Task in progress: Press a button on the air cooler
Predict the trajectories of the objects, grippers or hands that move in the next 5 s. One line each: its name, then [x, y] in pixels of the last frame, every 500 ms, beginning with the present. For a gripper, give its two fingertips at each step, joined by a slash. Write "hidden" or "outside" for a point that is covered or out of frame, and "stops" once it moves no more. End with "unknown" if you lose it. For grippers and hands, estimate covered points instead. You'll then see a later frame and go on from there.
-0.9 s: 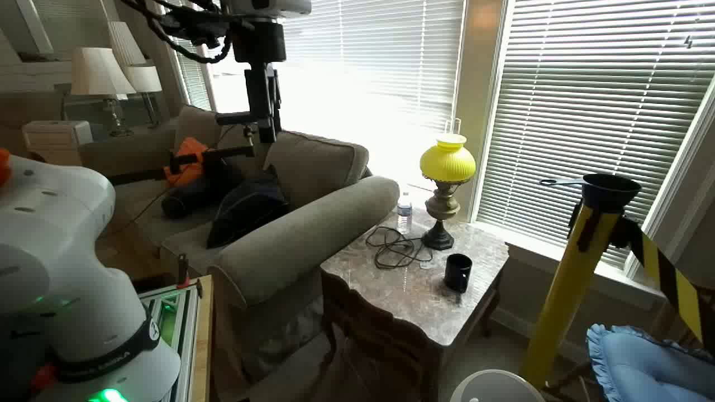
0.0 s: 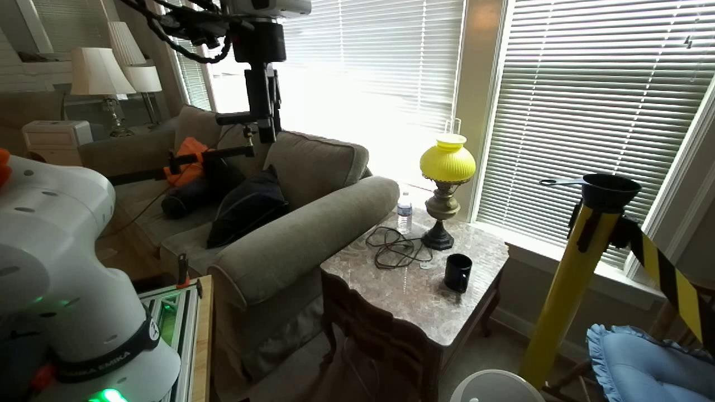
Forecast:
gripper: [270, 144]/[277, 134] [340, 167]/[341, 151] [418, 221]/[411, 198] [438, 267]/[430, 240] [445, 264]/[435, 237] [468, 314]/[455, 292] [472, 342]/[471, 339] [466, 349]/[466, 349] [461, 367]/[461, 367] [473, 388]/[472, 388] [469, 398]/[469, 398]

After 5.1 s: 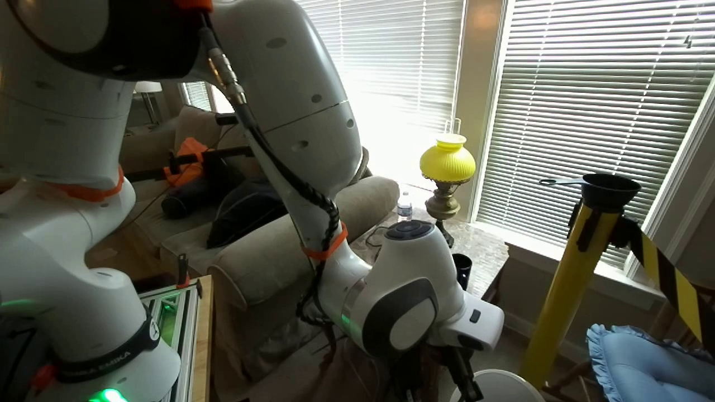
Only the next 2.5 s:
gripper: [469, 398]/[469, 397] [475, 401]/[475, 400] [477, 400]/[476, 400] [474, 400]/[474, 399] [479, 401]/[478, 401] [450, 369]/[441, 356]

